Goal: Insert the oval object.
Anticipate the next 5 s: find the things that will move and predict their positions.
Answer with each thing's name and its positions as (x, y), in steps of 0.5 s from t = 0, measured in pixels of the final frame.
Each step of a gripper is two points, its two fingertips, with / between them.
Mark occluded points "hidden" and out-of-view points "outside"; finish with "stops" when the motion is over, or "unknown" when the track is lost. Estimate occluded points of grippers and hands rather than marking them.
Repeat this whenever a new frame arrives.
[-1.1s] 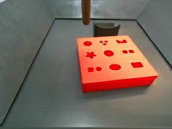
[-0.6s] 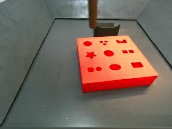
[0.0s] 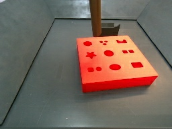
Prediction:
brown oval peg: (96, 11) (100, 16) (103, 21) (106, 25) (104, 25) (100, 22) (99, 28) (104, 33) (113, 33) (121, 35) (122, 41)
gripper: outside outside (112, 2)/outside (109, 12)/(98, 7) (107, 14)/(98, 8) (100, 9)/(93, 2) (99, 16)/(94, 9) (104, 25)/(100, 17) (112, 23)/(109, 16) (122, 22)/(119, 15) (126, 33)/(121, 25)

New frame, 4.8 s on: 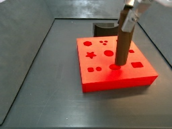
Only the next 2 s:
brown oval peg: (124, 39) (120, 44) (114, 42) (118, 43) (122, 44)
gripper: (126, 30)/(121, 23) (121, 36)/(116, 28) (117, 35)/(113, 26) (121, 34)/(116, 26) (127, 35)/(121, 27)

